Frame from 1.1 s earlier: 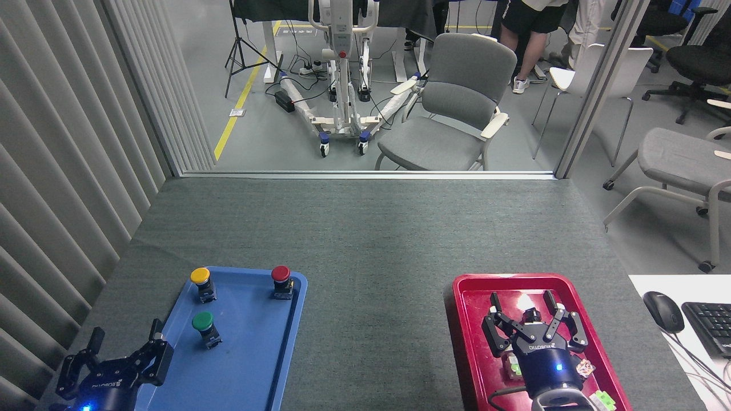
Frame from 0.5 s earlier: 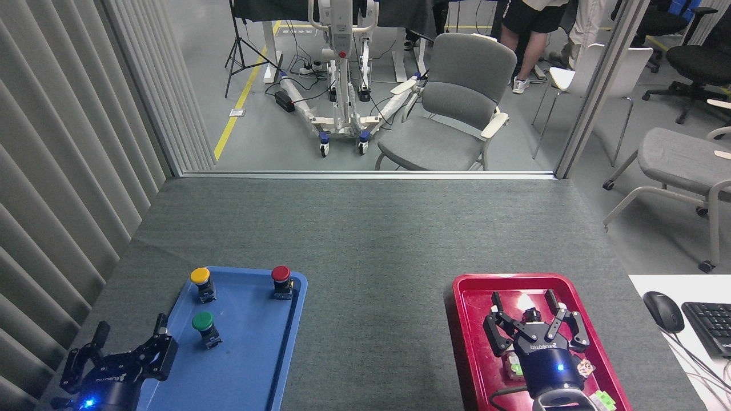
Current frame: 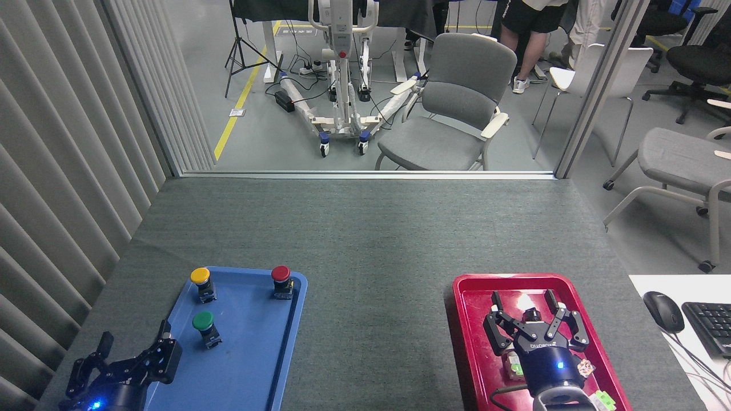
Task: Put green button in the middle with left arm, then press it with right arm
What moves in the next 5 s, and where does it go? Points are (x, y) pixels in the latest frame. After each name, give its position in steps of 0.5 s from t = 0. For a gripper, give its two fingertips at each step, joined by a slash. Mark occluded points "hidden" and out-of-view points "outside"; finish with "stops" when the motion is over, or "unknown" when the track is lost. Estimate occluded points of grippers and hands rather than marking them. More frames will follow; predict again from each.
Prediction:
green push button: (206, 329) (206, 329) (206, 329) (214, 325) (263, 321) (374, 328) (376, 351) stops
robot's left gripper: (108, 330)/(161, 318) (154, 349)/(205, 338) (182, 341)/(228, 328) (210, 316)/(211, 315) (247, 288)/(247, 288) (385, 329)/(385, 329) (353, 339)/(393, 359) (282, 321)/(328, 333) (116, 360)/(173, 350) (142, 351)/(193, 346) (141, 352)/(191, 348)
robot's right gripper: (546, 289)/(496, 292) (544, 291)/(495, 294) (545, 292)/(497, 294) (550, 288)/(501, 290) (545, 291)/(497, 294) (549, 289)/(500, 293) (535, 285)/(496, 289) (472, 288)/(472, 288) (390, 302)/(390, 302) (373, 328)/(373, 328) (368, 339)/(367, 340)

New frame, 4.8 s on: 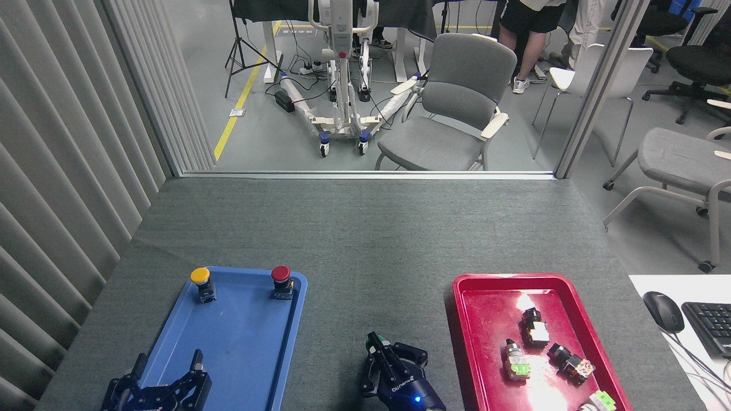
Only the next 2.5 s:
robot's left gripper: (145, 350)/(195, 346) (137, 353)/(187, 348) (138, 354)/(188, 348) (133, 360)/(183, 353) (145, 352)/(194, 344) (147, 348)/(196, 340)
robot's right gripper: (370, 337)/(370, 337) (396, 315)/(353, 335) (452, 292)/(405, 303) (549, 322)/(500, 323) (550, 322)/(503, 324) (546, 329)/(499, 332)

